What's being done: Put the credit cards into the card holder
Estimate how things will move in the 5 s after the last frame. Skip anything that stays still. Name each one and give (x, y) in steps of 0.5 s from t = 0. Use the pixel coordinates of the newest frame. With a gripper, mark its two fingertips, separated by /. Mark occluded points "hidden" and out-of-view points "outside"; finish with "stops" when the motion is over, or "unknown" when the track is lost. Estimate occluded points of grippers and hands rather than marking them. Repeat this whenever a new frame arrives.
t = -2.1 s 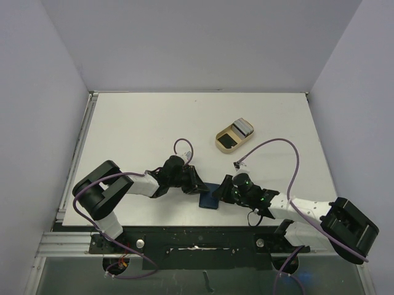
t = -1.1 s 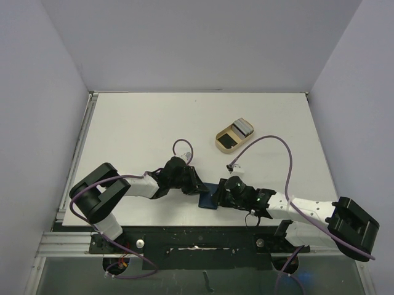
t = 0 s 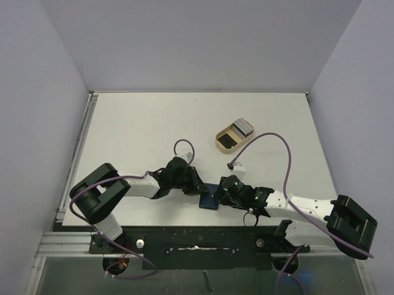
robot's left gripper: (208, 191)/(208, 191) (208, 191)/(209, 191) (208, 191)/(208, 191) (209, 192)/(209, 191) (209, 192)/(209, 192) (208, 192)/(209, 192) (209, 193)/(210, 193) (209, 193)/(210, 193) (208, 191)/(209, 190) (188, 176)/(196, 172) (165, 153)/(178, 152)
robot's right gripper: (215, 196)/(217, 196) (214, 193)/(216, 193) (214, 192)/(216, 192) (212, 194)/(214, 194) (213, 195)/(214, 195) (213, 195)/(213, 195) (211, 200)/(211, 200) (211, 200)/(212, 200) (208, 198)/(209, 198) (209, 193)/(219, 191) (222, 171)/(244, 172)

